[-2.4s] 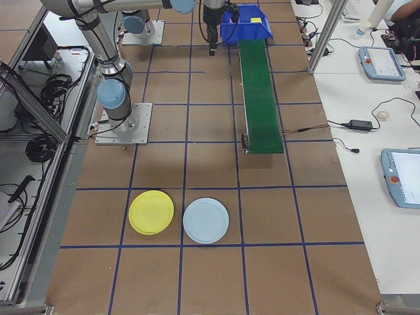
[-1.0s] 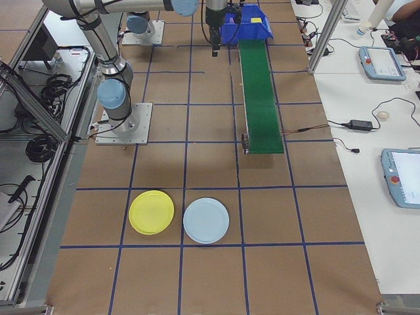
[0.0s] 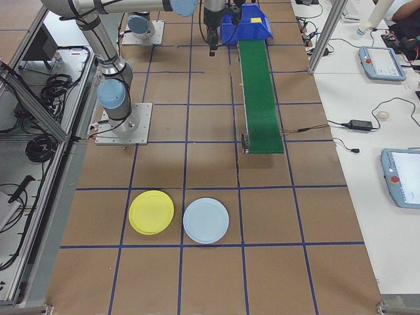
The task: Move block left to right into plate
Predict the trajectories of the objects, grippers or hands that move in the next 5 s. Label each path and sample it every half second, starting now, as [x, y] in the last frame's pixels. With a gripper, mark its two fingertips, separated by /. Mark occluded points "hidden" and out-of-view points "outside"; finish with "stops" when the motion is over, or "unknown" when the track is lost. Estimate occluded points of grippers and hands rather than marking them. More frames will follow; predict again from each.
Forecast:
purple block: hidden hidden hidden [245, 7] [253, 13] [254, 29] [252, 37] [251, 45] [252, 49] [252, 53] [252, 57]
robot's left gripper: [239, 16]/[239, 25] [238, 26]/[238, 29] [241, 21]/[241, 24] [250, 2]/[251, 4] [258, 10]/[259, 13] [260, 29]/[261, 32] [255, 36]/[257, 42] [254, 37]/[256, 46] [255, 27]/[257, 36] [256, 7]/[258, 16] [258, 11]/[261, 20]

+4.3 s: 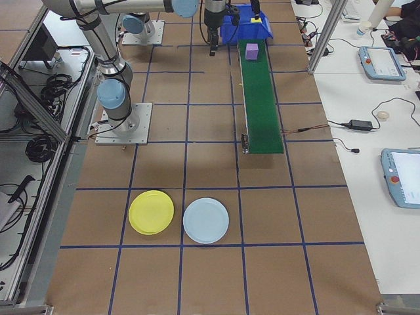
purple block: [252, 51] [252, 55] [253, 59] [253, 64] [253, 68] [254, 73] [254, 77] [255, 81] [245, 103] [233, 130] [220, 157]
yellow block: [256, 22] hidden hidden hidden hidden [255, 8] hidden hidden hidden hidden [255, 53]
robot's left gripper: [256, 12]/[258, 20] [258, 8]/[261, 16] [257, 17]/[260, 25] [256, 27]/[257, 29] [257, 15]/[257, 17] [254, 13]/[255, 15] [254, 33]/[255, 35] [252, 40]/[254, 47] [254, 37]/[256, 45] [254, 20]/[257, 28] [245, 5]/[248, 13]
robot's right gripper: [210, 43]/[212, 56] [212, 43]/[214, 56] [226, 46]/[228, 59] [248, 52]/[250, 67] [260, 59]/[261, 75] [260, 63]/[259, 79] [258, 65]/[257, 81] [254, 78]/[254, 83] [255, 86]/[255, 90] [245, 105]/[246, 110] [215, 154]/[217, 160]

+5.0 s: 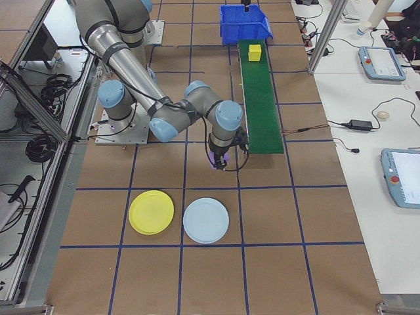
purple block: [219, 158] [210, 184] [201, 211] [198, 219] stops
yellow block: [255, 53] [255, 56] [256, 60] [256, 64] hidden hidden hidden hidden [259, 86] [260, 90] [254, 101]
robot's left gripper: [244, 4]/[248, 12] outside/[240, 1] outside outside outside outside outside stops
robot's right gripper: [214, 157]/[215, 163] [199, 194]/[201, 200] [195, 207]/[202, 227] [197, 202]/[204, 223] [226, 149]/[232, 167] [249, 107]/[252, 124] [257, 83]/[257, 100] [262, 79]/[261, 95] [261, 76]/[259, 92] [259, 80]/[257, 91] [259, 95]/[259, 99]

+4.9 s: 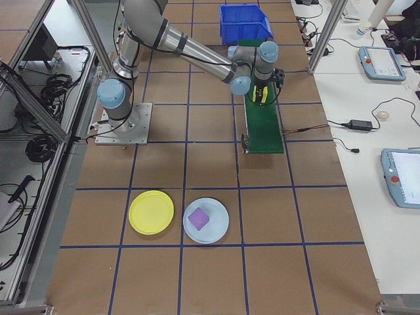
yellow block: [260, 94] [235, 126] [210, 159] [184, 185] [159, 201] [151, 206] stops
robot's right gripper: [258, 94]/[258, 98] [255, 100]/[256, 104] [220, 150]/[221, 154] [174, 189]/[175, 194] [153, 191]/[150, 213] [151, 194]/[150, 216] [168, 183]/[169, 205] [217, 135]/[222, 152] [227, 79]/[229, 94] [223, 45]/[223, 59] [221, 44]/[221, 57]

